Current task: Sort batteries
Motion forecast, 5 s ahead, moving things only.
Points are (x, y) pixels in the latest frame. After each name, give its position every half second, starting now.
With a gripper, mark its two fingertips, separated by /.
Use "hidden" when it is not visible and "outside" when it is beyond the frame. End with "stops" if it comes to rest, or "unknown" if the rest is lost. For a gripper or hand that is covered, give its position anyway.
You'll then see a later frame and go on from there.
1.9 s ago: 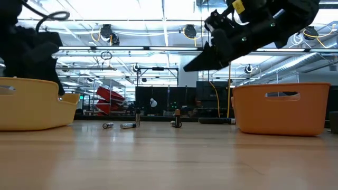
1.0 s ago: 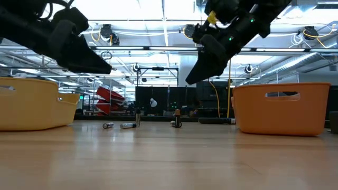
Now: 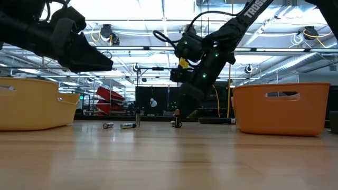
black and copper battery: (177, 125) (181, 124) (185, 124) (190, 124) (196, 124) (202, 124) (204, 123) (203, 123) (196, 106) hidden hidden
robot's left gripper: (112, 68)/(113, 63) (113, 65)/(115, 59) (116, 53)/(120, 50) (118, 55)/(122, 52) (120, 52)/(123, 48) (119, 56)/(122, 54) (119, 56)/(122, 54) (119, 57)/(122, 55) (119, 60)/(121, 58) (118, 60)/(121, 58) (119, 58)/(121, 55)
robot's right gripper: (176, 120)/(178, 119) (178, 111)/(178, 111) (227, 87)/(227, 87) (263, 105)/(263, 103) (206, 93)/(209, 94) (199, 117)/(203, 118) (199, 126)/(203, 126) (202, 126)/(203, 126) (193, 101)/(194, 101) (246, 98)/(246, 98) (236, 93)/(238, 94)

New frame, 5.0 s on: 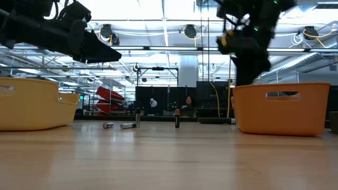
black and copper battery: (177, 119) (177, 119) (177, 119) (178, 118) (195, 108) (250, 77) hidden hidden hidden hidden hidden
robot's left gripper: (119, 58)/(121, 55) (119, 59)/(121, 57) (119, 58)/(121, 56) (119, 59)/(121, 57) (119, 59)/(121, 57) (122, 50)/(122, 43) (122, 41)/(116, 29) (120, 42)/(111, 27) (106, 38)/(90, 17) (91, 32)/(80, 11) (92, 39)/(83, 21)
robot's right gripper: (236, 93)/(238, 94) (180, 89)/(183, 89) (175, 114)/(178, 113) (174, 118)/(175, 118) (182, 101)/(182, 100) (249, 83)/(249, 83) (255, 91)/(257, 92) (221, 72)/(223, 73) (166, 84)/(168, 85) (155, 78)/(158, 80) (145, 93)/(149, 94)

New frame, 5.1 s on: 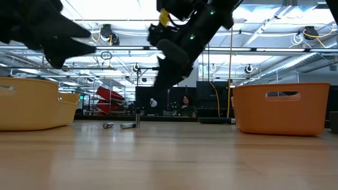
silver and black battery: (138, 118) (138, 118) (138, 118) (138, 118) (153, 124) (168, 125) (172, 125) (171, 125) (170, 125) (149, 108) (85, 98)
robot's left gripper: (95, 48)/(89, 33) (117, 83)/(117, 75) (134, 101)/(132, 100) (135, 118)/(131, 120) (146, 118)/(142, 121) (176, 105)/(175, 107) (181, 126)/(180, 129) (178, 129)/(176, 131) (168, 134)/(167, 134) (155, 109)/(154, 110) (95, 102)/(94, 101)
robot's right gripper: (150, 92)/(154, 92) (178, 86)/(182, 86) (181, 74)/(186, 74) (180, 62)/(186, 62) (180, 63)/(185, 62) (181, 64)/(186, 62) (213, 43)/(217, 43) (211, 49)/(215, 50) (210, 49)/(214, 51) (210, 50)/(214, 51) (214, 56)/(219, 58)

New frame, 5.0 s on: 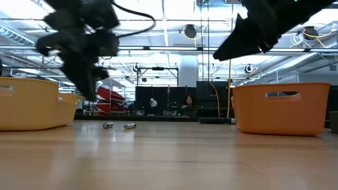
silver and black battery: (85, 98) (59, 98) hidden hidden hidden hidden hidden hidden hidden hidden hidden
yellow plastic basket: (36, 104) (36, 104) (36, 104) (36, 104) (36, 104) (37, 101) (39, 101) (41, 107) stops
robot's left gripper: (95, 102)/(94, 101) (66, 95)/(65, 95) (63, 103)/(62, 101) (72, 101)/(71, 99) (75, 101)/(78, 100) (74, 111)/(78, 111) (77, 110)/(80, 110) (86, 104)/(88, 104) (90, 91)/(92, 90) (98, 97)/(97, 95) (113, 109)/(111, 111)

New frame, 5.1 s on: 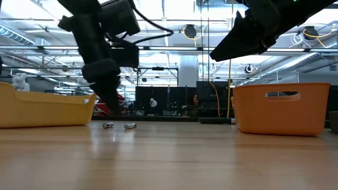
silver and black battery: (130, 126) (130, 126) (128, 126) (122, 125) (115, 100) (97, 92) (73, 98) hidden hidden hidden hidden
silver and black battery: (108, 126) (108, 126) (108, 126) (108, 126) (102, 125) (99, 125) (100, 125) (101, 125) stops
yellow plastic basket: (43, 107) (43, 107) (43, 107) (43, 107) (43, 107) (43, 107) (43, 107) (44, 107) (47, 107) (51, 106) (53, 106)
robot's left gripper: (117, 113)/(116, 115) (132, 111)/(135, 111) (132, 123)/(135, 127) (129, 132)/(129, 132) (133, 107)/(133, 107) (98, 78)/(98, 78) (72, 102)/(73, 102) (79, 101)/(82, 101) (89, 100)/(93, 100) (102, 95)/(107, 96) (107, 83)/(110, 82)
robot's right gripper: (211, 56)/(215, 58) (211, 56)/(215, 58) (211, 55)/(215, 58) (211, 55)/(215, 58) (212, 55)/(216, 59) (213, 55)/(217, 58) (208, 47)/(212, 51) (207, 50)/(211, 54) (206, 45)/(210, 50) stops

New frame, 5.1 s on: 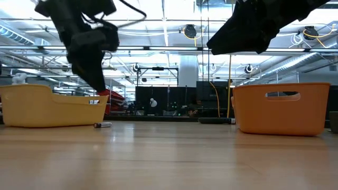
silver and black battery: (103, 125) (104, 125) (109, 124) (121, 121) (264, 139) hidden hidden hidden hidden hidden hidden
orange plastic basket: (281, 109) (281, 109) (281, 109) (281, 109) (281, 109) (286, 108) (305, 106) stops
robot's left gripper: (103, 92)/(105, 90) (100, 119)/(99, 120) (106, 127)/(106, 130) (116, 124)/(116, 124) (117, 91)/(117, 91) (141, 39)/(148, 38) (150, 53)/(154, 48) (146, 44)/(149, 35) (139, 31)/(140, 17) stops
robot's right gripper: (208, 45)/(212, 51) (205, 48)/(209, 52) (204, 49)/(207, 53) (204, 50)/(207, 54) (204, 71)/(208, 76) (293, 76)/(295, 78) outside outside outside outside outside

